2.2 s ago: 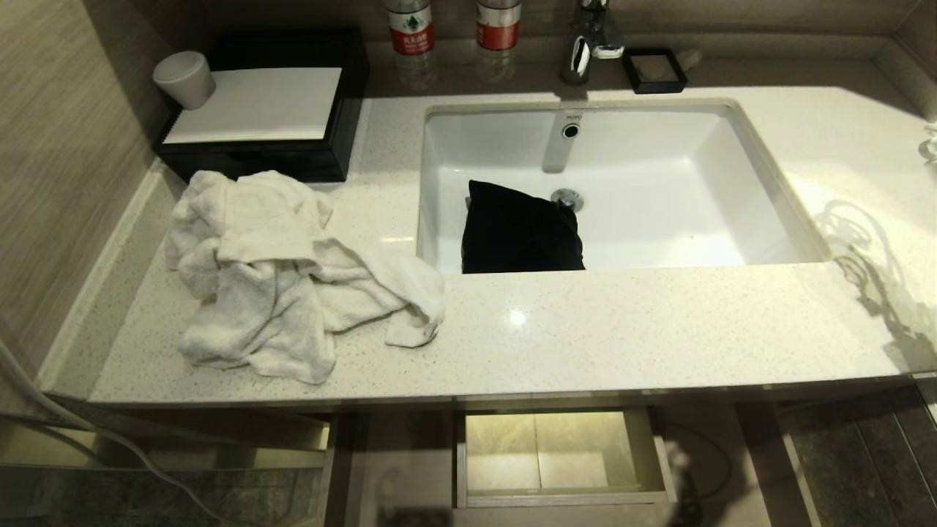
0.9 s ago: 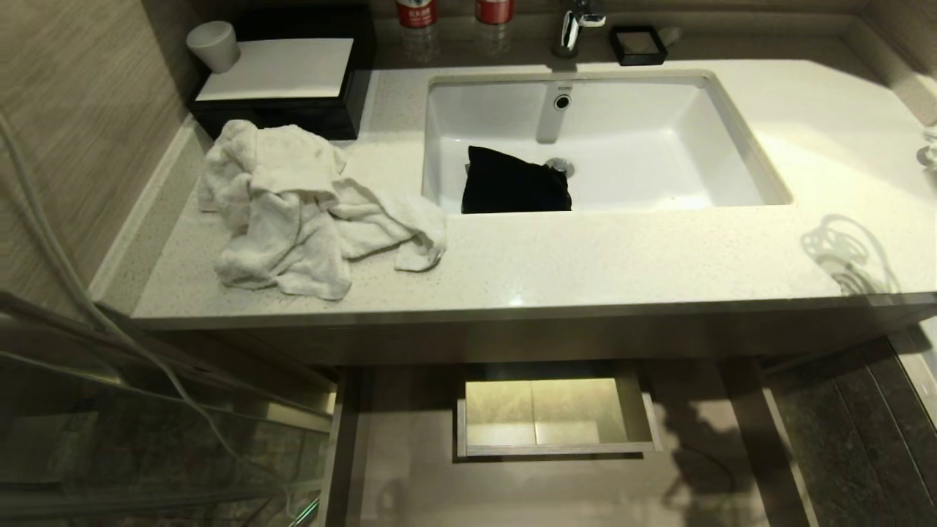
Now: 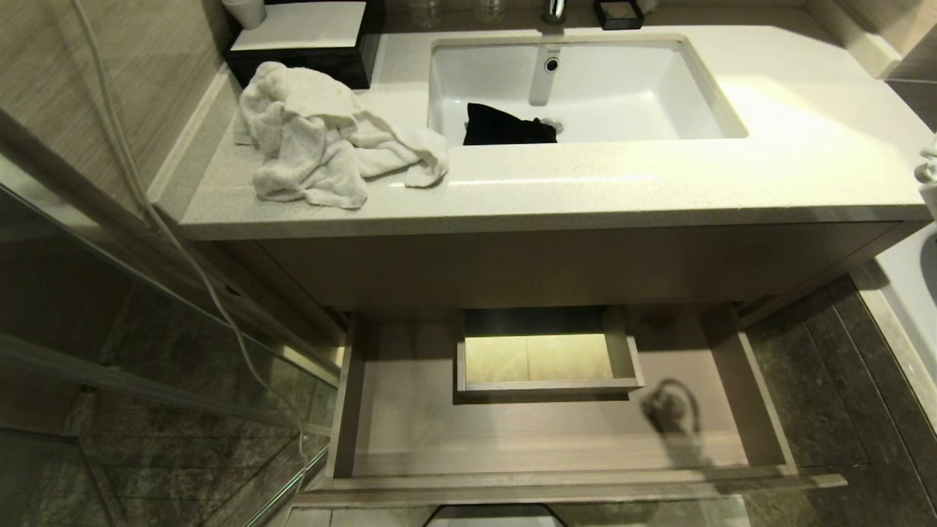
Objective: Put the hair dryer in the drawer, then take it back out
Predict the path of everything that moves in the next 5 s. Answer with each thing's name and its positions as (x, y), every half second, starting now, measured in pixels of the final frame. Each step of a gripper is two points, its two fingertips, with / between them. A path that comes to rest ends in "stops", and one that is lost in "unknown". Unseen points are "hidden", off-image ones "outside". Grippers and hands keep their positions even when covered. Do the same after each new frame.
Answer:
white hair dryer: (931, 176) (931, 194) (931, 209) (931, 218) (931, 233) (930, 249) (928, 267) (925, 286) (924, 311) (913, 339) (900, 367)
light wooden drawer: (555, 405) (553, 389) (553, 388) (560, 385) (565, 380) (569, 374) stops
robot's right gripper: outside outside outside outside outside outside outside outside outside (926, 418)/outside (886, 399)/(914, 397)

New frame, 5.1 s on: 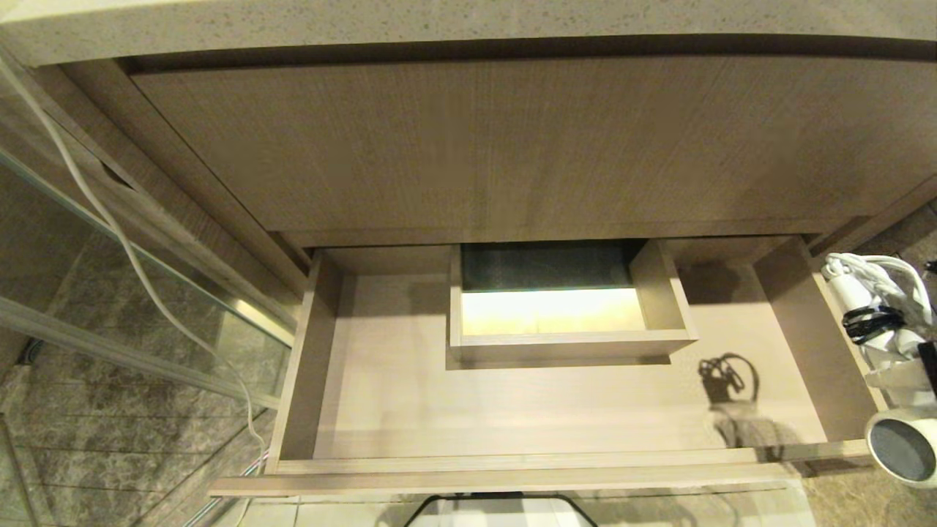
white hair dryer: (896, 375) (860, 355) (830, 341) (807, 337) (780, 339) (761, 339) stops
robot's right gripper: (875, 387)/(905, 385) (824, 355)/(854, 354) (795, 343)/(821, 342) (778, 342)/(803, 341) (754, 342)/(776, 341) (737, 339)/(758, 337) (725, 336)/(756, 334) (734, 303)/(782, 299) (778, 315)/(810, 312) (857, 417)/(859, 417) (875, 486)/(877, 486)

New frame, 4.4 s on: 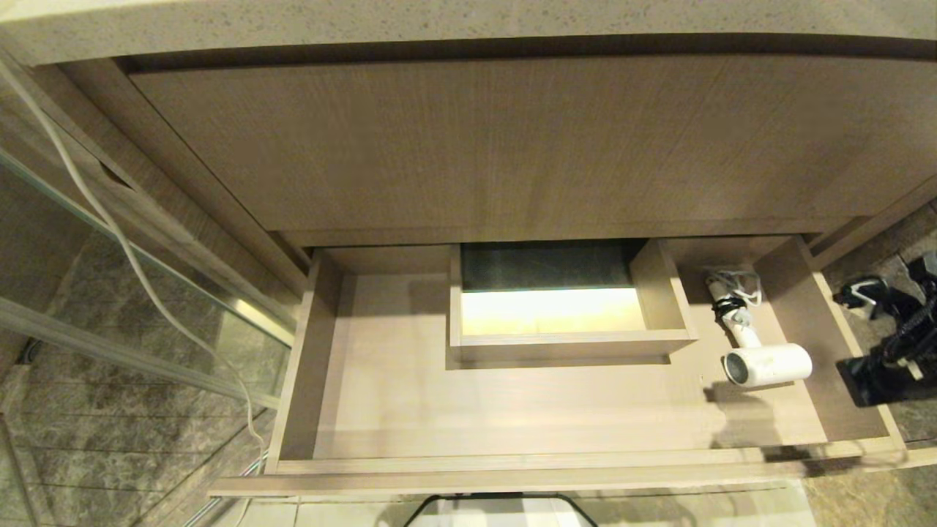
white hair dryer: (754, 338) (754, 338) (754, 338) (750, 324) (726, 270) hidden hidden hidden hidden hidden hidden
light wooden drawer: (575, 372) (575, 372) (575, 372) (574, 359) (568, 312) (564, 275) (564, 266) stops
robot's right gripper: (842, 390)/(844, 390) (877, 478)/(879, 477) (854, 493)/(855, 492) (838, 478)/(839, 478) (827, 353)/(828, 353) (823, 326)/(824, 326) (862, 347)/(864, 346) outside outside outside outside

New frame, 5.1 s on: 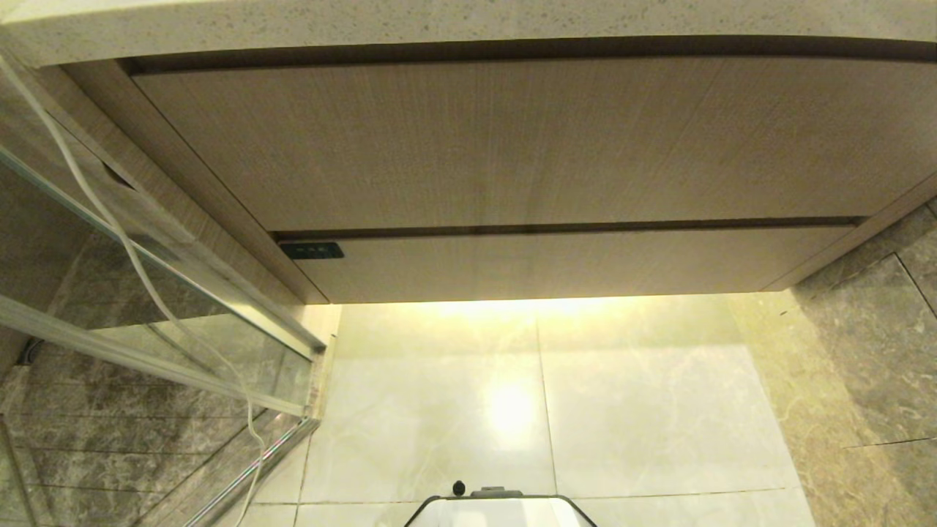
robot's right gripper: outside outside outside outside outside outside (756, 316)/(764, 311) (706, 362)/(731, 322) (687, 343)/(703, 281) (657, 347)/(668, 280) (649, 324)/(663, 259)

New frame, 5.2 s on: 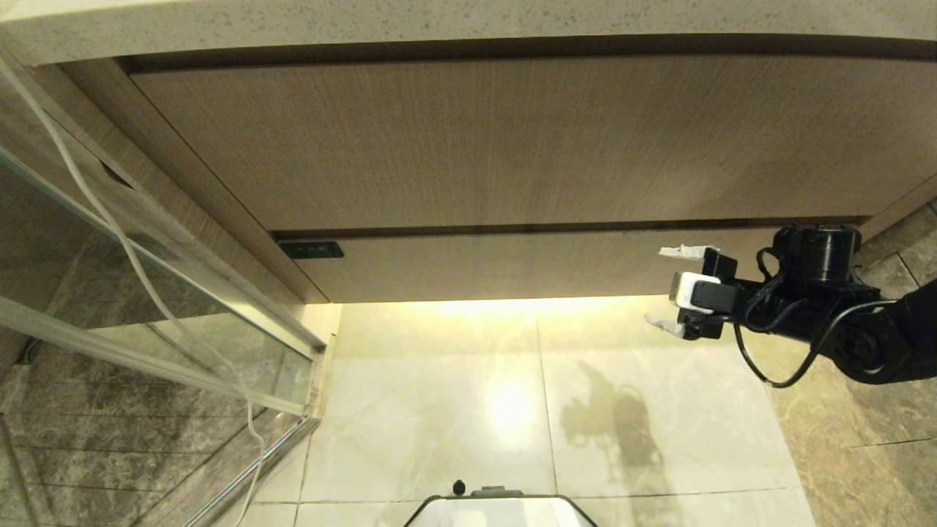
light wooden drawer: (564, 265) (564, 265) (564, 265) (564, 265) (564, 265) (564, 265) (564, 265) (564, 268) (564, 277) (564, 290) (565, 300)
robot's right gripper: (645, 320)/(660, 256) (635, 303)/(653, 241) (629, 299)/(646, 239) (626, 287)/(646, 229) (627, 282)/(650, 227) (624, 282)/(648, 228) (620, 278)/(644, 225) (621, 295)/(645, 245) (632, 314)/(654, 262) (636, 320)/(657, 267) (663, 353)/(684, 295)

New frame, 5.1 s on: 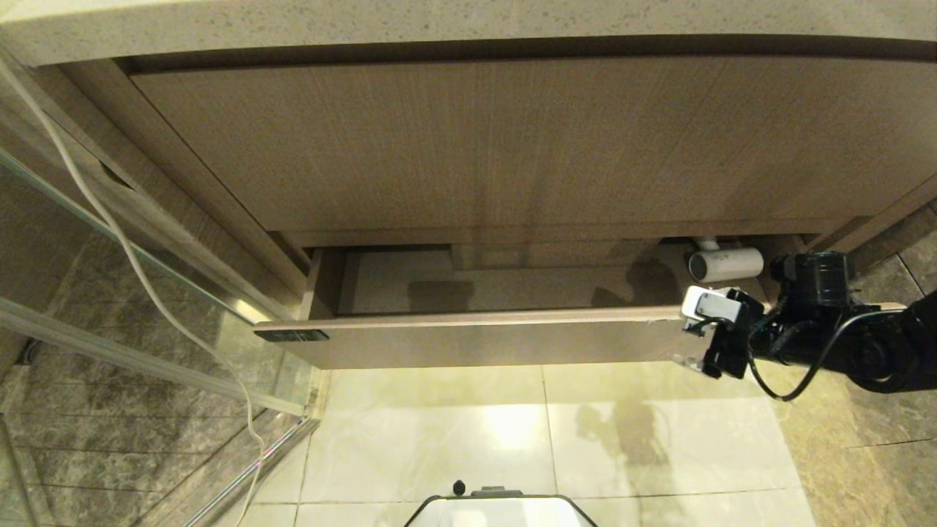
white hair dryer: (720, 253) (726, 270) (735, 291) (745, 315) (753, 335) stops
light wooden drawer: (565, 302) (567, 314) (570, 331) (574, 350) (575, 370) stops
robot's right gripper: (672, 362)/(692, 302) (728, 388)/(772, 344) (845, 405)/(882, 394) outside outside (873, 350)/(907, 346) (785, 330)/(838, 325) (738, 327)/(791, 327) (725, 335)/(777, 335) (716, 331)/(766, 330) (707, 335)/(755, 334)

